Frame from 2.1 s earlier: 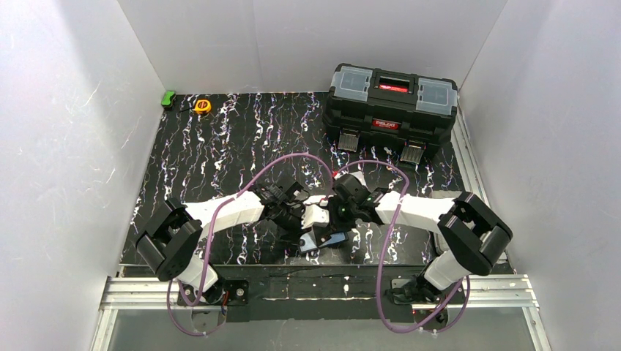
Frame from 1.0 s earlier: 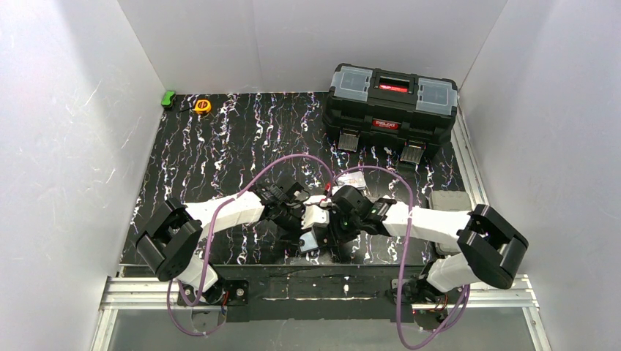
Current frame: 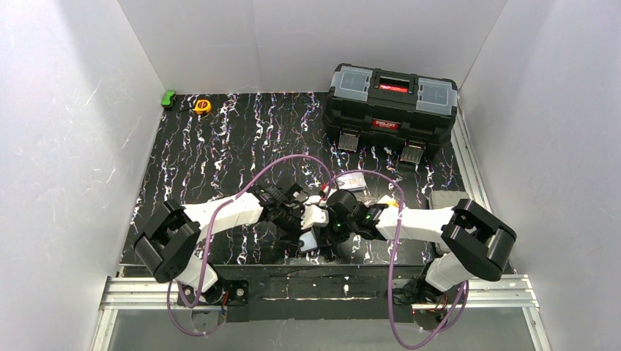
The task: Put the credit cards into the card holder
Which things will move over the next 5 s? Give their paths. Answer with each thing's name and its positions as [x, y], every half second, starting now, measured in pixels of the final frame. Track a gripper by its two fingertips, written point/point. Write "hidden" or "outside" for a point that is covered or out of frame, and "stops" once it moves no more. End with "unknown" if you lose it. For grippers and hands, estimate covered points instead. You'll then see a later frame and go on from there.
black credit card: [323, 236] [323, 234] [324, 233] [323, 234] [319, 235] [315, 237] stops
right gripper: [321, 238]/[325, 241] [327, 230]/[331, 234] [329, 225]/[334, 230] [328, 225]/[333, 229] [324, 229]/[329, 232] [322, 228]/[327, 231] [322, 224]/[327, 227] stops

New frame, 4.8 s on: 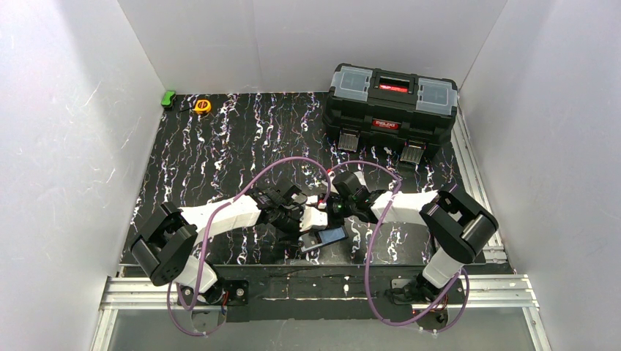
left gripper: [298, 242]/[303, 239] [298, 242]/[303, 239] [298, 242]/[303, 239] [296, 243]/[301, 240] [295, 243]/[300, 240] [294, 240]/[300, 237] [292, 230]/[299, 225] [294, 223]/[304, 217] [305, 209]/[317, 203] [315, 178]/[332, 170] [324, 173]/[338, 168]
right gripper: [319, 224]/[324, 227] [320, 220]/[325, 224] [319, 223]/[324, 226] [316, 223]/[321, 226] [315, 222]/[320, 225] [319, 224]/[323, 227] [325, 226]/[329, 229] [332, 218]/[338, 221] [349, 184]/[359, 190] [369, 168]/[380, 178] [367, 169]/[378, 180]

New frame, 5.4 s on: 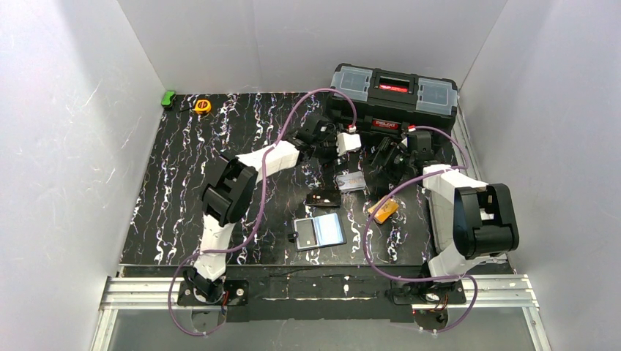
right gripper: [366, 172]/[376, 182] [363, 173]/[372, 186] [359, 175]/[369, 188] [356, 179]/[367, 189] [354, 180]/[366, 190] stops

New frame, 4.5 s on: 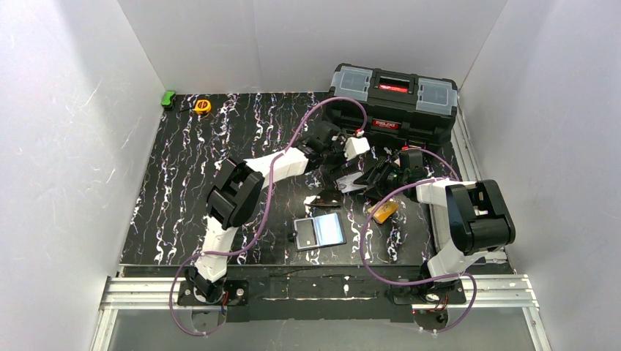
left gripper: [335, 179]/[353, 172] [336, 180]/[355, 173] [336, 181]/[356, 173] [336, 181]/[356, 173] [336, 182]/[356, 173] [337, 183]/[357, 174] [341, 185]/[358, 177] [341, 184]/[358, 177] [342, 184]/[358, 177] [341, 189]/[354, 180] [340, 194]/[349, 184]

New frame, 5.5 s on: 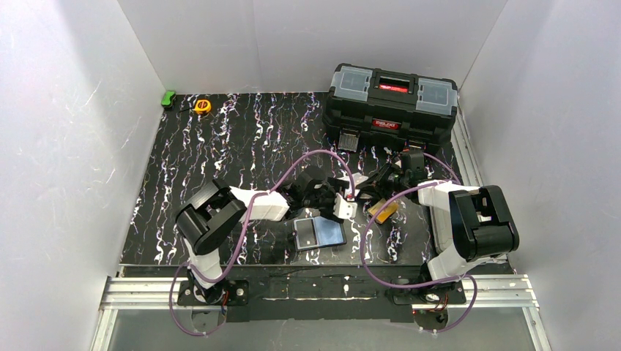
left gripper: [340, 199]/[344, 188] [340, 198]/[346, 187] [341, 198]/[346, 187] [343, 196]/[347, 185] [344, 195]/[348, 184] [346, 193]/[350, 183] [348, 191]/[351, 181] [349, 190]/[353, 180] [349, 192]/[354, 181] [334, 185]/[343, 176] [320, 179]/[333, 170]
right gripper: [356, 187]/[363, 196] [356, 187]/[363, 196] [356, 187]/[363, 196] [357, 185]/[363, 195] [357, 184]/[364, 194] [359, 182]/[365, 192] [360, 179]/[366, 190] [362, 176]/[367, 188] [361, 175]/[366, 187] [355, 173]/[360, 182] [349, 170]/[354, 176]

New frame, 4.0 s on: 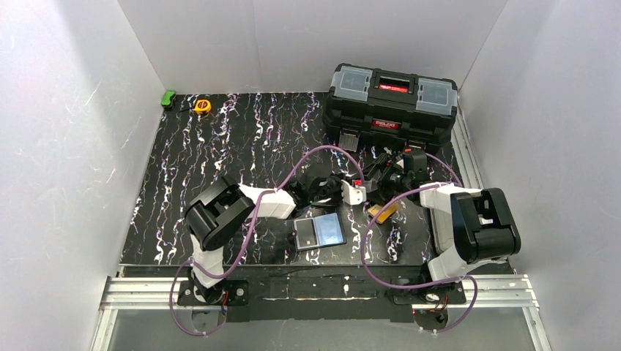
silver credit card: hidden hidden hidden [344, 164] [335, 167] [325, 178] [319, 185] [317, 185] [318, 181] [315, 176] [316, 175]
left gripper: [349, 192]/[354, 181] [335, 185]/[344, 176] [320, 179]/[333, 171] [306, 172]/[323, 165] [311, 179]/[319, 175] [312, 186]/[315, 182] [310, 188]/[313, 184] [310, 187]/[313, 184] [310, 184]/[313, 180] [309, 179]/[312, 176] [310, 177]/[312, 175]
right gripper: [361, 175]/[367, 187] [355, 173]/[361, 182] [350, 170]/[354, 176] [344, 168]/[348, 171] [332, 170]/[336, 173] [322, 181]/[326, 184] [315, 188]/[318, 191] [314, 190]/[317, 193] [318, 190]/[322, 193] [323, 175]/[326, 178] [320, 173]/[323, 175]

